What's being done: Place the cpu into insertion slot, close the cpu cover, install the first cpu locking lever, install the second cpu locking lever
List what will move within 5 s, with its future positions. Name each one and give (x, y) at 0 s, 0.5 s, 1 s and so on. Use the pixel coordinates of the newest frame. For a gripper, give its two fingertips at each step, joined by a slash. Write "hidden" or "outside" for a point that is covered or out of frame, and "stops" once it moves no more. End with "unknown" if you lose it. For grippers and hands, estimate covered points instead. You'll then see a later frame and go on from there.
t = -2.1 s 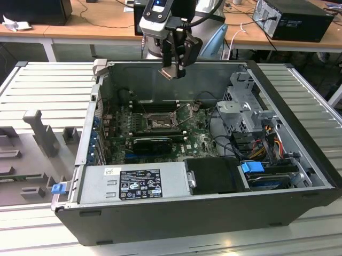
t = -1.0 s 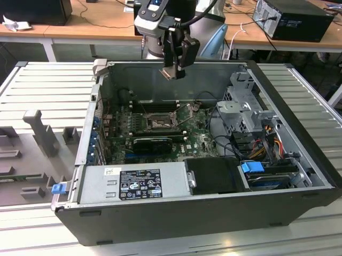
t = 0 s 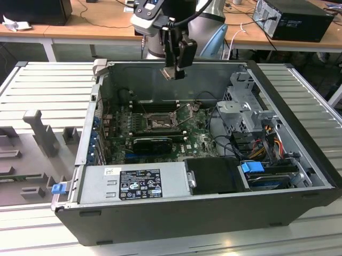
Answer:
square silver CPU: (173, 73) (173, 73) (174, 73) (174, 73) (174, 74) (175, 75) (174, 77) (174, 79) (173, 81) (172, 84) (171, 85)
gripper: (178, 79)/(171, 68) (178, 79)/(171, 68) (178, 79)/(172, 69) (177, 80)/(173, 69) (177, 80)/(174, 69) (176, 82)/(174, 71) (176, 84)/(174, 73) (176, 85)/(173, 74) (175, 88)/(173, 77) (173, 91)/(171, 80) (173, 91)/(171, 80)

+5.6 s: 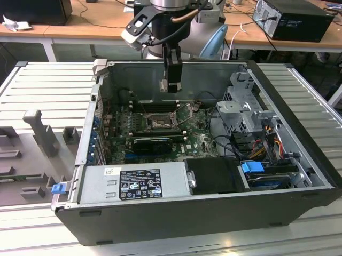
square silver CPU: (170, 86) (170, 87) (170, 87) (169, 88) (169, 89) (169, 90) (168, 91) stops
gripper: (172, 92)/(170, 81) (172, 93)/(170, 82) (171, 94)/(169, 83) (171, 95)/(169, 84) (170, 96)/(169, 85) (170, 97)/(168, 86) (170, 98)/(168, 86) stops

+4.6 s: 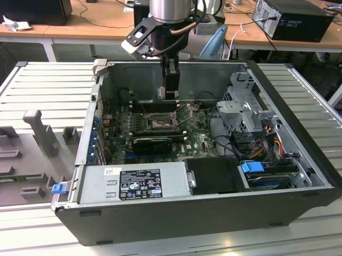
square silver CPU: (168, 93) (168, 93) (168, 94) (168, 94) (168, 95) (168, 95) (167, 97) (167, 99) (166, 101) (166, 103) (166, 105)
gripper: (169, 99)/(168, 88) (169, 100)/(167, 89) (169, 100)/(167, 89) (169, 101)/(167, 90) (169, 101)/(167, 90) (169, 103)/(167, 92) (168, 105)/(166, 94) (168, 107)/(166, 96) (167, 108)/(166, 97) (167, 112)/(166, 100) (167, 113)/(166, 102)

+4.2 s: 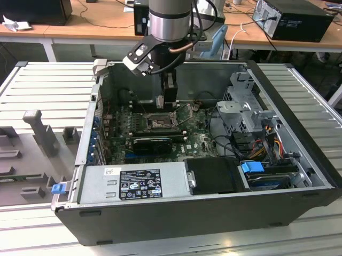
square silver CPU: (166, 102) (166, 104) (166, 105) (166, 107) (166, 109) (166, 110) (166, 112) (164, 115) (161, 117) stops
gripper: (167, 109)/(166, 98) (167, 112)/(166, 101) (167, 113)/(166, 102) (167, 115)/(166, 103) (167, 115)/(166, 104) (167, 117)/(165, 105) (167, 118)/(165, 107) (165, 121)/(164, 110) (163, 123)/(161, 112) stops

